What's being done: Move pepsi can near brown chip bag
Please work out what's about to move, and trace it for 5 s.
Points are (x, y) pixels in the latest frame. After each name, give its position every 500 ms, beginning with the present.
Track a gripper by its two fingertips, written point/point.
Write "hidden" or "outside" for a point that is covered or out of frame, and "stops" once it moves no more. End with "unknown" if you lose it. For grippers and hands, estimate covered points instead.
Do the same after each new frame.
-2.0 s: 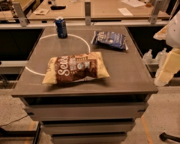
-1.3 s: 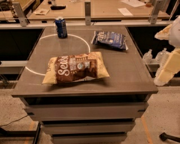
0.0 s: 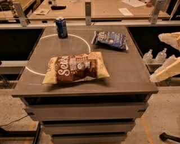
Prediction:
robot gripper: (151, 79)/(159, 37) (149, 78)/(160, 41) (146, 73)/(159, 40) (142, 70)/(156, 40) (131, 63)/(146, 37) (120, 56)/(137, 34) (110, 49)/(130, 30) (102, 43)/(124, 25) (94, 37)/(118, 22) (86, 34)/(109, 21) (77, 35)/(99, 21)

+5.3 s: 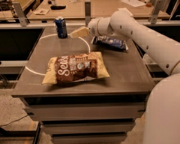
blue pepsi can: (61, 28) (61, 28) (61, 28) (61, 28) (61, 28) (48, 28) (41, 27) (40, 27) stops
brown chip bag: (76, 68) (76, 68) (76, 68) (76, 68) (76, 68) (72, 68) (67, 67) stops
robot gripper: (71, 35)/(92, 21) (66, 33)/(85, 20) (61, 31)/(79, 19) (57, 30)/(74, 18) (55, 29)/(72, 18) (37, 37)/(53, 23) (28, 40)/(45, 25) stops

